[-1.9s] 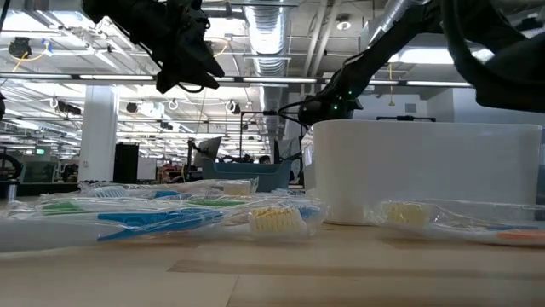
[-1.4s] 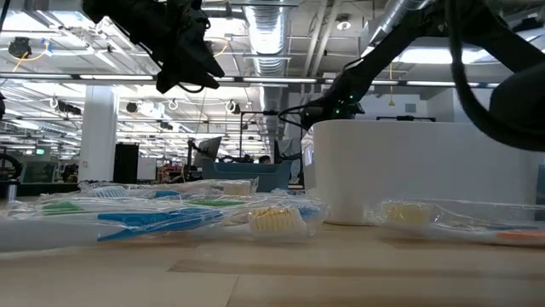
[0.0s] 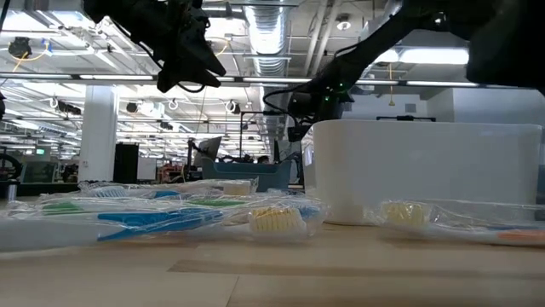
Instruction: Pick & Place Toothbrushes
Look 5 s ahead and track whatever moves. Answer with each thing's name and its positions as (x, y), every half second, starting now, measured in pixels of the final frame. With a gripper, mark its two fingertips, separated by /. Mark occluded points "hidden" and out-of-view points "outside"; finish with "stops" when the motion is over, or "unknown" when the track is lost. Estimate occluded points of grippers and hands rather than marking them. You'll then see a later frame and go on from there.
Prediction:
robot's left gripper: (220, 85)/(225, 75) (222, 83)/(227, 73) (223, 82)/(227, 72) (223, 82)/(227, 72) (223, 79)/(227, 68) (225, 77)/(229, 66) (224, 76)/(228, 64) (228, 72)/(232, 60) stops
robot's right gripper: (310, 179)/(311, 177) (311, 181)/(317, 182) (319, 189)/(324, 191) (321, 171)/(326, 177) (329, 174)/(331, 182) (336, 177)/(337, 183) (354, 144)/(352, 149) (348, 114)/(346, 117) (338, 116)/(335, 117) (350, 175)/(347, 175) (347, 189)/(343, 187)

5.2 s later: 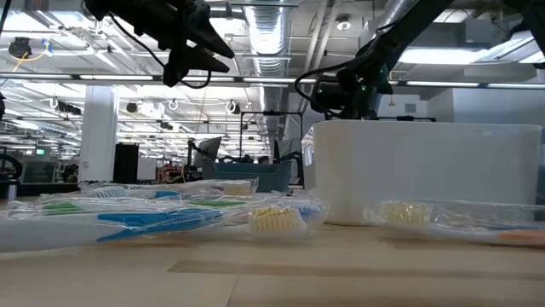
robot's left gripper: (229, 70)/(233, 58) (230, 69)/(234, 57) (231, 68)/(235, 56) (231, 67)/(236, 54) (232, 65)/(236, 53) (232, 65)/(236, 52) (232, 65)/(236, 52) (232, 66)/(237, 53) (233, 60)/(239, 46) (235, 54)/(240, 39) (236, 53)/(240, 38)
robot's right gripper: (342, 188)/(339, 185) (335, 185)/(335, 183) (339, 189)/(339, 188) (341, 197)/(341, 196) (344, 198)/(344, 197) (350, 188)/(350, 188) (338, 112)/(338, 112) (380, 70)/(380, 70) (409, 122)/(409, 122) (390, 125)/(390, 125) (386, 125)/(386, 125)

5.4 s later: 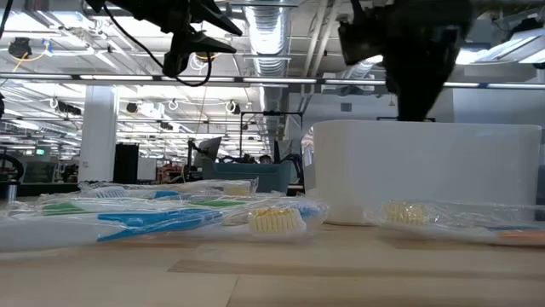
white plastic bin: (427, 174) (417, 174) stops
robot's left gripper: (237, 50)/(241, 35) (238, 44)/(242, 28) (239, 42)/(243, 26) (240, 39)/(245, 23) (241, 37)/(246, 21) (243, 35)/(247, 19) (242, 42)/(243, 27) (203, 91)/(203, 79) (168, 124)/(163, 113) (177, 123)/(173, 114) (181, 121)/(178, 111)
robot's right gripper: (397, 147)/(397, 147) (410, 171)/(409, 170) (406, 158)/(404, 157) (380, 91)/(382, 100) (361, 38)/(363, 54) outside (292, 1)/(297, 16) (291, 21)/(297, 33) (275, 44)/(282, 55) (295, 86)/(296, 96) (316, 112)/(309, 114)

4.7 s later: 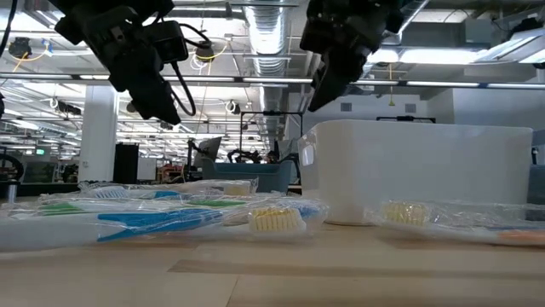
green wrapped toothbrush: hidden hidden hidden hidden hidden hidden hidden hidden hidden (274, 183) (268, 160)
robot's left gripper: (179, 123)/(175, 114) (182, 120)/(180, 110) (183, 119)/(181, 108) (186, 116)/(185, 105) (190, 114)/(189, 103) (192, 112)/(192, 101) (193, 111)/(193, 100) (195, 110)/(195, 98) (197, 109)/(197, 97) (199, 107)/(199, 96) (205, 110)/(206, 103)
robot's right gripper: (314, 104)/(310, 109) (317, 132)/(307, 134) (317, 172)/(304, 170) (314, 185)/(301, 182) (313, 196)/(303, 193) (309, 198)/(302, 196) (309, 198)/(303, 196) (308, 198)/(304, 196) (310, 212)/(306, 210) (295, 180)/(295, 180) (293, 136)/(293, 136)

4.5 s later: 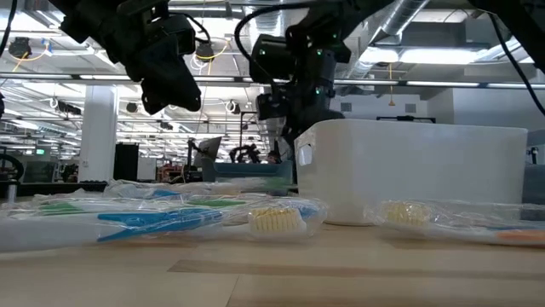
green wrapped toothbrush: (274, 183) (268, 160) (263, 136) (260, 118) (266, 119) (268, 116) (266, 101) (267, 103) (266, 106) (248, 103) (203, 87)
robot's left gripper: (199, 107)/(199, 96) (205, 110)/(206, 103) (213, 107)/(213, 99) (245, 113)/(245, 102) (251, 118)/(252, 110) (243, 125)/(243, 118) (237, 126)/(236, 118) (235, 124)/(235, 116) (234, 120)/(234, 119) (217, 125)/(217, 125) (176, 93)/(176, 92)
robot's right gripper: (295, 180)/(295, 180) (293, 136)/(293, 136) (276, 113)/(276, 113) (275, 113)/(275, 113) (281, 113)/(281, 113) (286, 114)/(286, 114) (281, 97)/(281, 97) (284, 98)/(284, 98) (284, 99)/(284, 99) (274, 89)/(275, 91) (256, 44)/(261, 52)

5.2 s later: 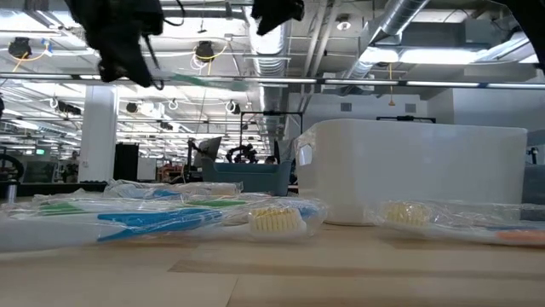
robot's left gripper: (149, 85)/(150, 84) (30, 7)/(26, 1) outside outside outside outside outside outside outside outside outside
robot's right gripper: (257, 20)/(262, 33) outside outside outside outside outside outside outside outside outside outside

